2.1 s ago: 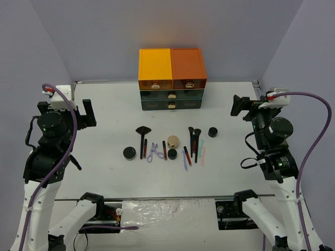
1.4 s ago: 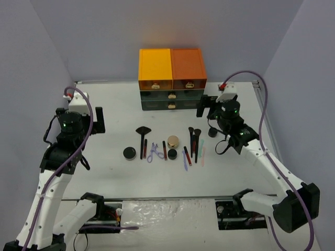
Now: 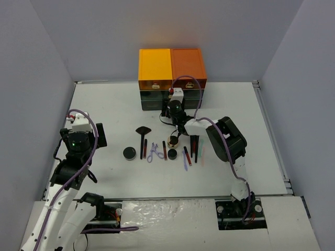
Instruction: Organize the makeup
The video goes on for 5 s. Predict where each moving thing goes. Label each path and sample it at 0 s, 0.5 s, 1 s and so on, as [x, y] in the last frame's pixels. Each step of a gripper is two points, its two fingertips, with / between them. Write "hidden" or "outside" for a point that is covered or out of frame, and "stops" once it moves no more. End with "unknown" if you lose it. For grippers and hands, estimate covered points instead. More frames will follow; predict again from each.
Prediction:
clear lower drawer with gold handle: [172, 104] [171, 104] [171, 103] [171, 103] [171, 103] [171, 103] [171, 103] [171, 104] [172, 110] [172, 115] [172, 118]
right gripper: [165, 100]/[184, 99] [166, 101]/[180, 100] [167, 101]/[175, 101] [169, 102]/[176, 102] [164, 102]/[184, 101] [162, 96]/[184, 95] [163, 98]/[181, 97] [167, 103]/[174, 103] [167, 112]/[175, 112] [166, 115]/[181, 114] [165, 116]/[188, 115]

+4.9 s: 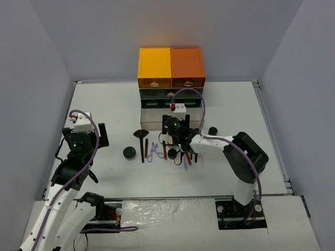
gold-lidded jar: [173, 142] [173, 142] [173, 142] hidden hidden [191, 116] stops
wide black powder jar: [129, 153] [129, 153] [129, 153] [129, 153] [129, 153] [129, 153] [129, 153] [129, 153] [130, 150] [130, 143] [136, 133]
left gripper: [66, 128]/[102, 123] [68, 128]/[103, 123] [69, 127]/[104, 123] [70, 127]/[105, 123] [70, 126]/[105, 123] [75, 125]/[109, 124] [91, 125]/[121, 124] [102, 130]/[129, 127] [113, 129]/[135, 127] [117, 124]/[136, 121] [125, 116]/[142, 113]
right gripper: [165, 116]/[188, 115] [164, 120]/[188, 118] [162, 127]/[185, 124] [165, 130]/[183, 127] [181, 96]/[201, 94] [186, 96]/[205, 96] [185, 99]/[207, 100] [195, 89]/[225, 91] [211, 91]/[244, 94] [213, 97]/[247, 100] [215, 103]/[250, 104]

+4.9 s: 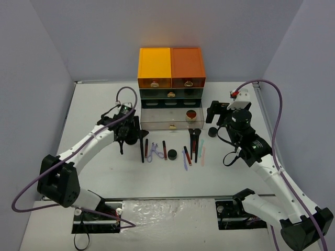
wide black powder jar: [131, 138] [155, 115] [154, 114] [151, 119] stops
small black jar: [172, 154] [172, 154] [172, 154] [172, 154] [172, 154] [172, 154] [173, 153] [173, 145] [166, 127] [163, 120] [163, 121]
left gripper: [119, 120]/[137, 117] [145, 100]/[163, 99] [147, 101]/[163, 101] [144, 103]/[164, 103] [167, 124]/[188, 130] [173, 134]/[191, 140] [174, 137]/[188, 142] [174, 128]/[186, 132] [164, 112]/[176, 115] [157, 103]/[174, 105] [133, 92]/[160, 93]
right gripper: [215, 101]/[249, 104] [216, 107]/[254, 108] [217, 113]/[254, 111] [215, 113]/[253, 111] [216, 114]/[254, 112] [216, 114]/[254, 111] [215, 114]/[253, 111] [215, 114]/[253, 111] [215, 114]/[253, 111] [215, 111]/[250, 111] [212, 109]/[241, 114]

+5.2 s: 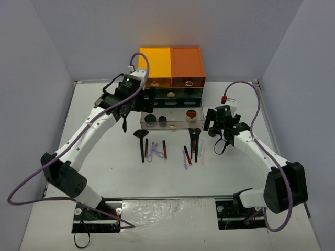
clear lower drawer with gold handle: [172, 118] [172, 118] [172, 118] [172, 118] [172, 118] [172, 118] [172, 117] [172, 114] [172, 111] [172, 108] [172, 105]
wide black powder jar: [150, 120] [150, 120] [150, 120] [150, 120] [150, 120] [150, 120] [150, 120] [150, 116] [151, 112] [151, 107] [151, 104]
small black jar: [163, 121] [163, 121] [163, 121] [163, 121] [163, 121] [163, 121] [163, 121] [163, 117] [163, 113] [163, 109] hidden
small black jar: [213, 132] [213, 132] [204, 124] [195, 115] [182, 114] [176, 119] [176, 120] hidden hidden hidden hidden
left gripper: [121, 87]/[153, 88] [94, 111]/[124, 112] [92, 113]/[122, 114] [91, 115]/[122, 116] stops
right gripper: [210, 110]/[238, 115] [209, 112]/[231, 117] [200, 106]/[219, 110] [190, 100]/[205, 101] [176, 102]/[191, 100] [168, 105]/[187, 102] [170, 99]/[195, 96] [169, 101]/[193, 99] [167, 102]/[191, 101] [166, 103]/[188, 102] [163, 100]/[186, 98]

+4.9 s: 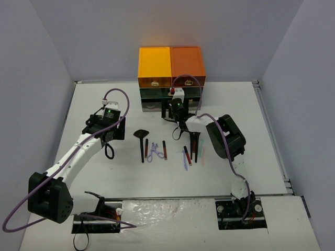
right gripper: [164, 101]/[186, 99] [162, 96]/[184, 95] [162, 97]/[185, 96] [164, 89]/[190, 85] [163, 87]/[187, 85] [163, 87]/[186, 85] [168, 90]/[178, 89] [167, 88]/[181, 87] [163, 85]/[187, 83] [164, 86]/[183, 85] [166, 89]/[179, 89]

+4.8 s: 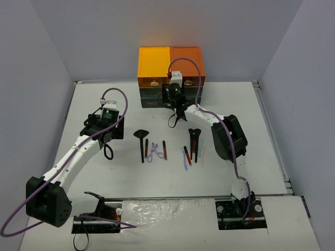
clear lower drawer with gold handle: [171, 102] [171, 102] [172, 108] [172, 111] stops
right gripper: [164, 86]/[181, 86] [167, 93]/[177, 93] [169, 102]/[177, 101] [168, 106]/[188, 104] [182, 116]/[206, 116] [184, 136]/[201, 136] [186, 140]/[199, 140] [188, 141]/[197, 140] [188, 141]/[196, 140] [187, 142]/[195, 141] [186, 144]/[193, 143]

